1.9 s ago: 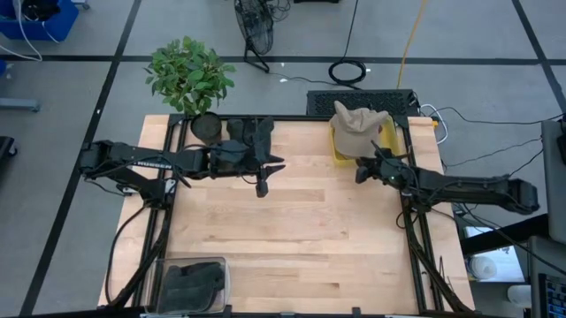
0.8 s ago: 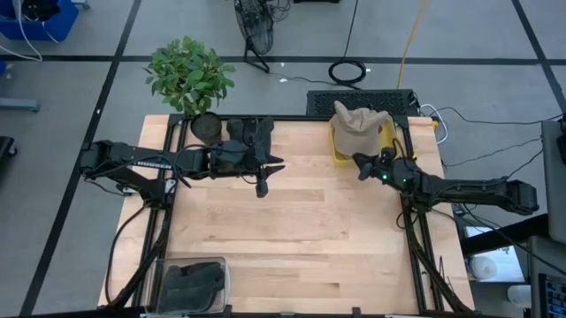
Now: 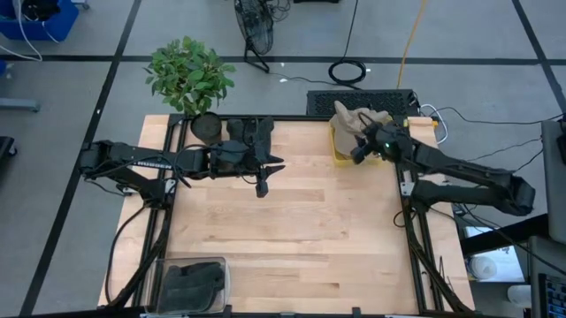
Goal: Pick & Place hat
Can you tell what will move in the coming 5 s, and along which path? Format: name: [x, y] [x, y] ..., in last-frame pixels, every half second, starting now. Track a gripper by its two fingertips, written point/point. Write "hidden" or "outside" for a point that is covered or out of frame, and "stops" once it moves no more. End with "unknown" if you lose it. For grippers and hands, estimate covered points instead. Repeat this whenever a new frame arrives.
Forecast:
robot's right gripper: [355, 135]/[361, 131] [345, 135]/[353, 126] [352, 129]/[357, 124] [357, 124]/[357, 123] [349, 129]/[354, 121] [355, 125]/[355, 124] [355, 130]/[355, 130] [355, 137]/[355, 137] [354, 140]/[354, 140] [356, 136]/[357, 135] [357, 137]/[360, 129]

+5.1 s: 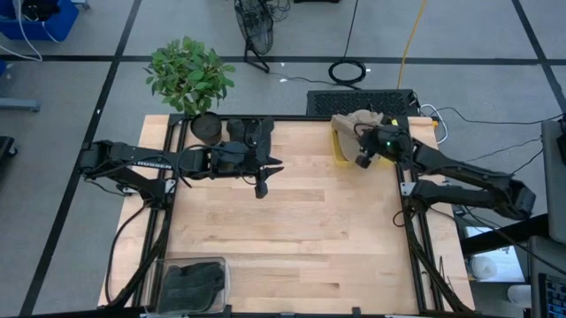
robot's left gripper: [283, 162]/[284, 168] [283, 163]/[284, 168] [283, 163]/[284, 168] [282, 164]/[283, 169] [277, 171]/[277, 177] [273, 178]/[273, 184] [275, 169]/[276, 174] [271, 164]/[273, 168] stops
robot's right gripper: [356, 137]/[361, 130] [358, 147]/[361, 145] [363, 148]/[363, 148] [360, 149]/[360, 149] [351, 149]/[351, 149] [346, 151]/[346, 151] [341, 152]/[341, 152] [340, 152]/[340, 152] [336, 173]/[336, 173] [344, 159]/[344, 159] [346, 156]/[346, 156]

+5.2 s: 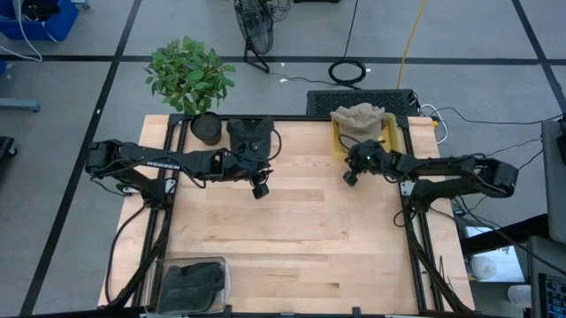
dark gray baseball cap: [250, 142] [250, 142] [250, 142] [250, 142] [250, 142] [251, 142] [252, 142] [268, 155] [277, 180] [268, 206] [254, 226]
robot's left gripper: [271, 166]/[272, 170] [262, 167]/[264, 171] [256, 158]/[261, 170] [251, 153]/[256, 167] [248, 148]/[253, 160] [246, 148]/[250, 156] [249, 151]/[251, 156] [258, 155]/[258, 156] [256, 180]/[256, 182] [245, 205]/[245, 206] [233, 216]/[233, 217]

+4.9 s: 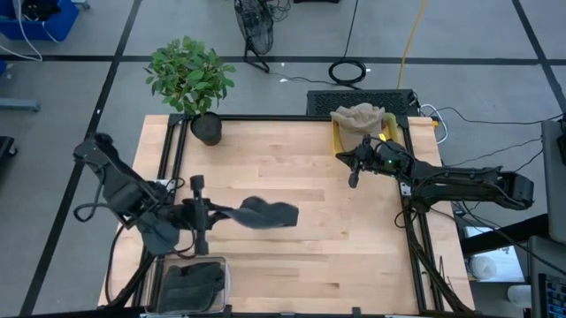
dark gray baseball cap: [261, 214] [234, 259] [202, 267] [197, 273] [193, 278] [192, 282] [191, 284] stops
robot's left gripper: [235, 209]/[235, 209] [214, 241]/[213, 243] [179, 245]/[179, 246] [169, 254]/[169, 255] [181, 270]/[181, 271] [179, 272]/[179, 280] [179, 278]/[178, 287] [192, 275]/[191, 284] [196, 281]/[196, 289] [200, 273]/[200, 281] [202, 271]/[201, 279]

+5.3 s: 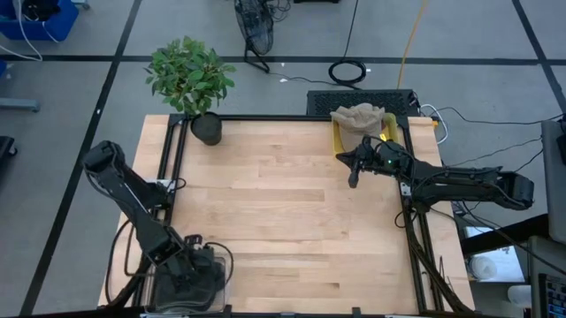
robot's left gripper: [200, 269]/[199, 277] [196, 272]/[195, 280] [189, 280]/[188, 288] [191, 273]/[190, 281] [192, 274]/[191, 281] [198, 265]/[196, 273] [243, 212]/[244, 221] [283, 192]/[283, 200] [290, 175]/[291, 182] [286, 174]/[287, 182] [271, 174]/[272, 182]
robot's right gripper: [335, 155]/[335, 155] [335, 155]/[335, 155] [335, 156]/[335, 156] [335, 156]/[335, 156] [335, 156]/[335, 156] [335, 156]/[335, 156] [335, 156]/[335, 156] [335, 156]/[335, 156] [332, 168]/[332, 168] [331, 171]/[331, 170] [339, 168]/[339, 168]

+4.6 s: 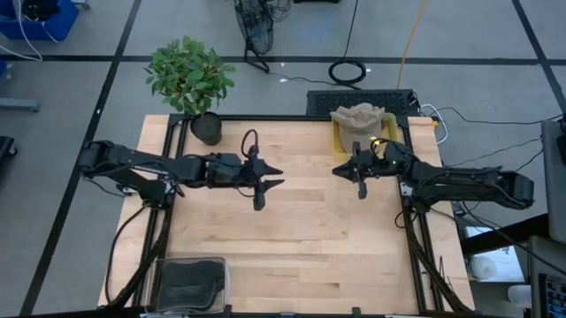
robot's left gripper: [284, 173]/[285, 180] [265, 172]/[266, 179] [239, 173]/[240, 180] [232, 182]/[232, 189] [230, 187]/[230, 195] [230, 188]/[230, 196] [223, 186]/[223, 192] [220, 184]/[220, 191] [222, 185]/[221, 192] [224, 182]/[223, 189] [224, 177]/[224, 183]
robot's right gripper: [332, 171]/[332, 170] [342, 169]/[341, 168] [349, 164]/[349, 163] [358, 167]/[358, 166] [361, 169]/[361, 168] [361, 169]/[361, 168] [361, 169]/[361, 168] [359, 170]/[359, 169] [358, 172]/[358, 171] [357, 175]/[357, 174] [356, 179]/[356, 178]

